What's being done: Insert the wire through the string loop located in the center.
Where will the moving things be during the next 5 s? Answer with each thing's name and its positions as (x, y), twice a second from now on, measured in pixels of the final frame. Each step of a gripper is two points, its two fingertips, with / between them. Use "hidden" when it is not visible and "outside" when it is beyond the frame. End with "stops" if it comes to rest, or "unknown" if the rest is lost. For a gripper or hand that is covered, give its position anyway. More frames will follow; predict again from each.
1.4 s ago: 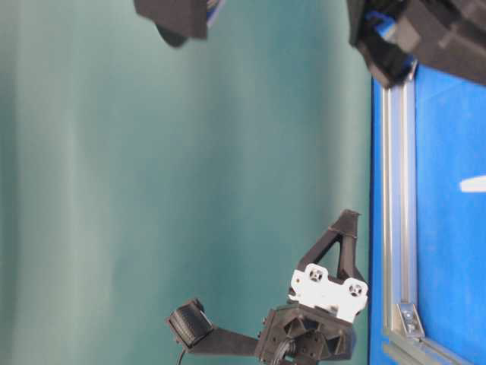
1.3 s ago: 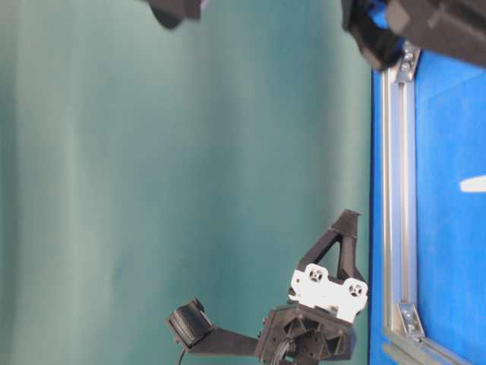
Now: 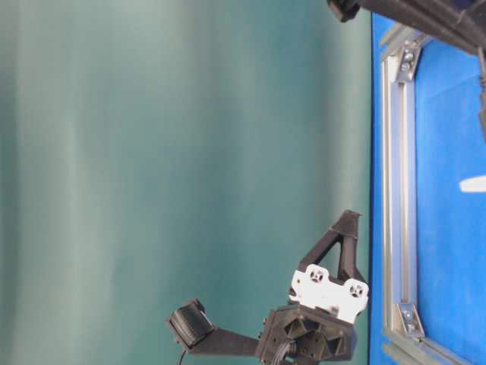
black wire with USB plug: (484, 103) (479, 110) (476, 114) (475, 115) (477, 130) (481, 165) (484, 204) (484, 232) stops
left gripper: (351, 211)/(357, 213) (351, 211)/(357, 213) (351, 211)/(357, 213) (351, 211)/(357, 213) (351, 211)/(357, 213) (351, 211)/(357, 213) (351, 211)/(357, 213) (356, 210)/(363, 212) (379, 214)/(387, 217) (415, 229)/(427, 235) (443, 244)/(459, 252)
right gripper: (478, 52)/(484, 50) (471, 58)/(481, 57) (466, 61)/(478, 61) (465, 61)/(477, 61) (468, 76)/(479, 76) (475, 111)/(483, 111) (480, 150)/(484, 149) (480, 176)/(484, 175) stops

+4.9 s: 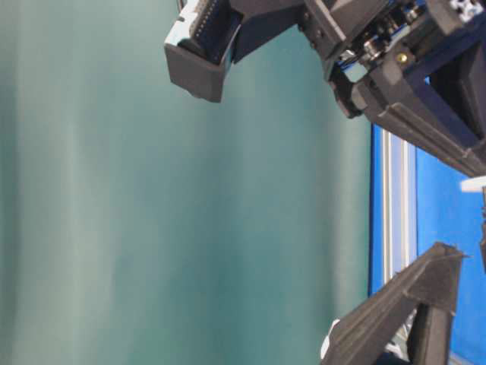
black wire with USB plug: (484, 232) (484, 232) (484, 232) (484, 232) (484, 232) (484, 232) (484, 232) (484, 236) (484, 240) (484, 242) (484, 268)
left gripper: (443, 244)/(459, 252) (438, 241)/(461, 254) (440, 232)/(473, 257) (483, 226)/(484, 252) (484, 227)/(484, 255) (484, 228)/(484, 254) (484, 229)/(484, 252) (484, 236)/(484, 249) (484, 242)/(484, 246) stops
right gripper: (480, 176)/(484, 175) (480, 176)/(484, 175) (480, 176)/(484, 175) (481, 176)/(484, 175) (481, 176)/(484, 175) (481, 176)/(484, 175) (481, 176)/(484, 175) (483, 176)/(484, 174) (484, 175)/(484, 168) (480, 176)/(484, 157) (477, 178)/(484, 154)

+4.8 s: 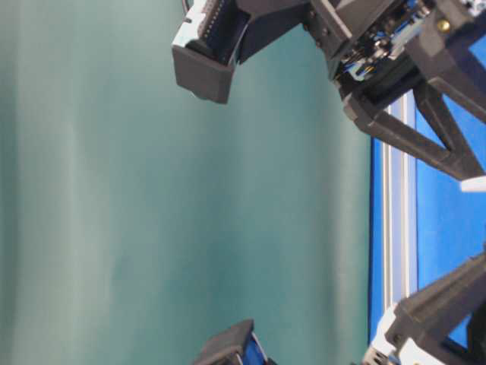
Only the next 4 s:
black wire with USB plug: (484, 247) (482, 302) hidden hidden hidden hidden hidden hidden hidden
right gripper: (477, 178)/(484, 154) (477, 178)/(484, 154) (478, 177)/(484, 153) (481, 175)/(484, 151) (481, 176)/(484, 151) (479, 171)/(484, 144) (389, 166)/(446, 141) (381, 165)/(435, 139) (377, 163)/(428, 138)

